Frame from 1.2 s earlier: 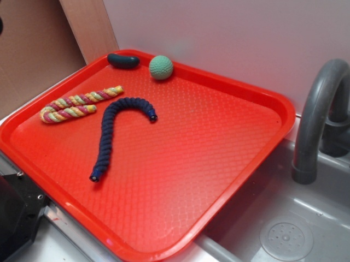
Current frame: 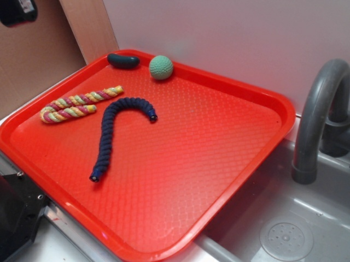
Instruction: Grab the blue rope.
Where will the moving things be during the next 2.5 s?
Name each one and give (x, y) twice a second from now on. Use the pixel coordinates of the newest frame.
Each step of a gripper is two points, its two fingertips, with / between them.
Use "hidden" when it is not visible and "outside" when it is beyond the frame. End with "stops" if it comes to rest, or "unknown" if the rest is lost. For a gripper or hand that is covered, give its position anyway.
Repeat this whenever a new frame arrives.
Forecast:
robot's right gripper: outside/(19, 17) outside/(40, 32) (48, 81)/(93, 77) (94, 129)/(134, 130) (105, 143)/(133, 144) (97, 139)/(113, 140)

